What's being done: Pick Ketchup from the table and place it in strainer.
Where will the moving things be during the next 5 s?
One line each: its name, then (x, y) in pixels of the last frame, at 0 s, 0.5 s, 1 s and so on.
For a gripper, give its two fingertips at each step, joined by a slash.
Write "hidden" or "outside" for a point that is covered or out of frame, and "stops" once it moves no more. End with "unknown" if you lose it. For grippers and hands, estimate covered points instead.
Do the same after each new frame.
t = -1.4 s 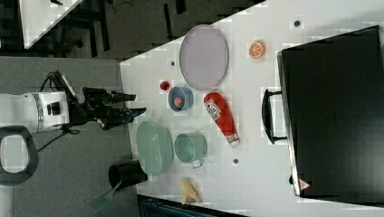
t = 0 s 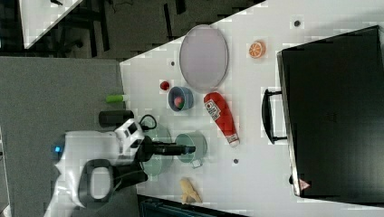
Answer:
black robot gripper: (196, 149)/(186, 149) (209, 133)/(200, 132) (220, 129)/(211, 127) (226, 127)/(217, 125) (232, 125)/(222, 124) (215, 125)/(206, 123) (187, 133)/(179, 132) (158, 142)/(151, 142) (130, 152)/(122, 152) (141, 156)/(135, 157) (139, 143)/(131, 142)

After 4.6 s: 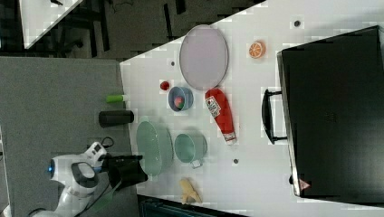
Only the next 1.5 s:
black robot gripper: (143, 157)/(137, 158) (138, 141)/(131, 140) (137, 128)/(127, 122) (146, 119)/(133, 103)

